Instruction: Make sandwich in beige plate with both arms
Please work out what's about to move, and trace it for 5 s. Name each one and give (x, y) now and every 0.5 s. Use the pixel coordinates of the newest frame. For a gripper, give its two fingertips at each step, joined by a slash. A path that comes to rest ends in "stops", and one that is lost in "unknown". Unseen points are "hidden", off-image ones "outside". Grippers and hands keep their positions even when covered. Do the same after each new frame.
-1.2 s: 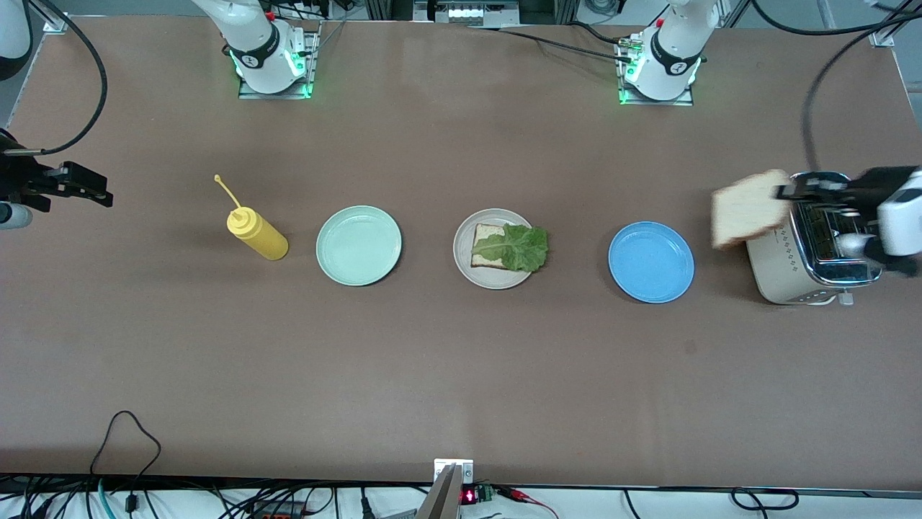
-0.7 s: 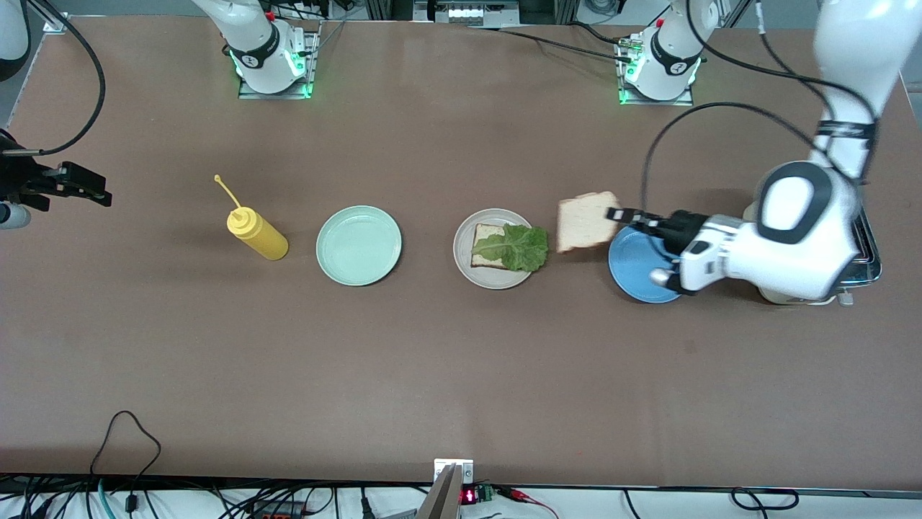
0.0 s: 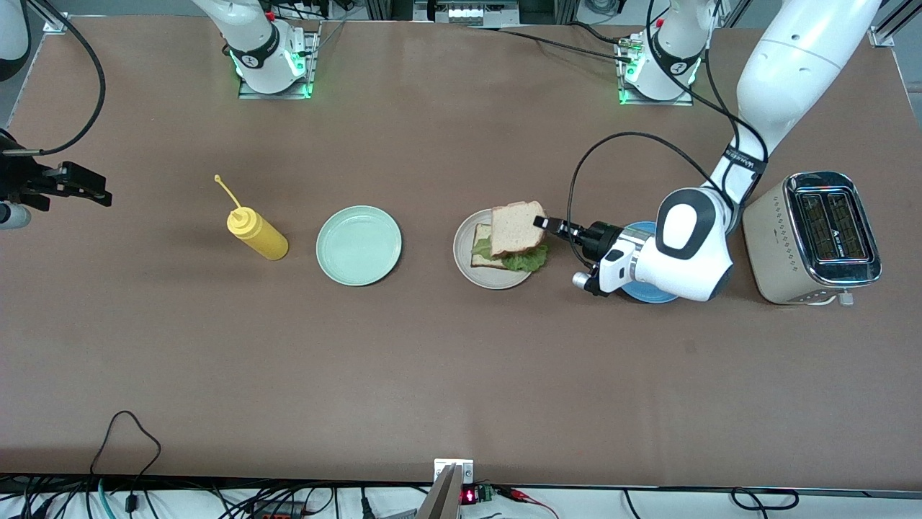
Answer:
slice of bread: (516, 228) (510, 239) (500, 241) stops
robot's left gripper: (534, 221)/(536, 222) (528, 232)/(529, 233) (518, 233)/(520, 235) (520, 238)/(527, 243) (528, 246)/(543, 256) (547, 251)/(564, 265) (580, 231)/(602, 248) (632, 239)/(665, 255) (701, 235)/(752, 243) (793, 202)/(853, 200) (783, 175)/(840, 172)
robot's right gripper: (49, 205)/(106, 201) (50, 205)/(107, 200) (50, 205)/(107, 200) (50, 204)/(107, 200) (50, 204)/(107, 200) (50, 204)/(107, 200) (51, 204)/(107, 200) (51, 204)/(108, 200) (63, 206)/(117, 200) (86, 206)/(141, 200) (102, 204)/(158, 199)

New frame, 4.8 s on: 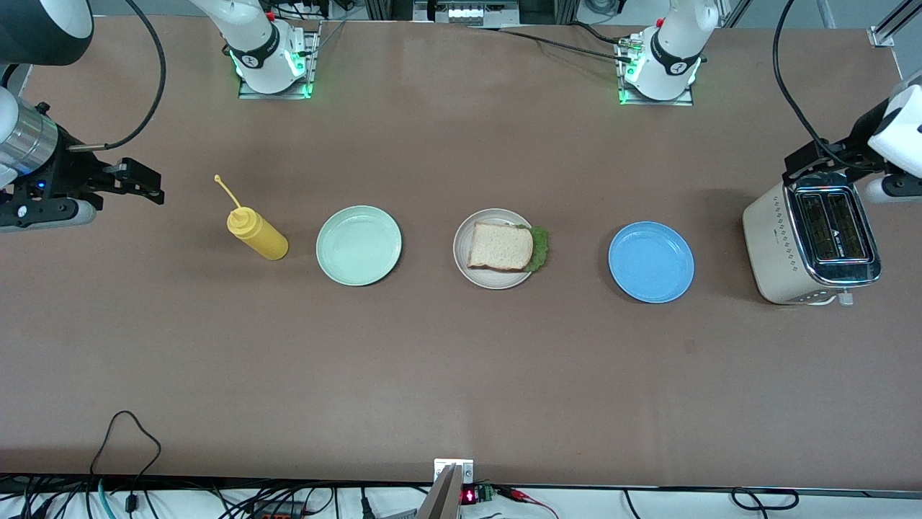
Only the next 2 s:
robot's left gripper: (786, 181)/(844, 178) (791, 173)/(847, 171) (771, 177)/(826, 176) (772, 170)/(827, 168) unknown

